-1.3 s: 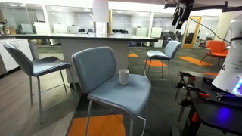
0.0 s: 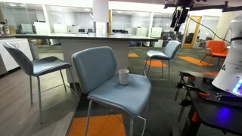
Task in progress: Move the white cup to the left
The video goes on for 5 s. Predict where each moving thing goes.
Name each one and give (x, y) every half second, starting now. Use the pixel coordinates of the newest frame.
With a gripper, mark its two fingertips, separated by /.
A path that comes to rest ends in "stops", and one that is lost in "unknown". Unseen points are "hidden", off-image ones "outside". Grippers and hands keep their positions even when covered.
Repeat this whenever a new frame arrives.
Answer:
white cup: (124, 77) (124, 77) (124, 77) (124, 77) (124, 77) (124, 77) (124, 77) (123, 77) (123, 78) (119, 82) (119, 85)
gripper: (171, 28)/(175, 31) (157, 41)/(157, 44) (144, 53)/(138, 56) (139, 62)/(131, 65) (135, 68)/(126, 69) (133, 69)/(123, 69) (131, 72)/(124, 72) (128, 74)/(127, 74) (128, 75)/(127, 75) (123, 78)/(122, 78) (123, 82)/(122, 82)

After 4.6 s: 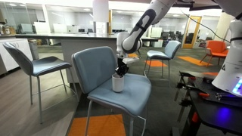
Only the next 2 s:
white cup: (118, 83) (119, 86) (121, 87) stops
gripper: (122, 79)/(121, 79) (123, 82)/(122, 82) (124, 83)/(124, 83) (125, 82)/(123, 84) (124, 76)/(120, 79)

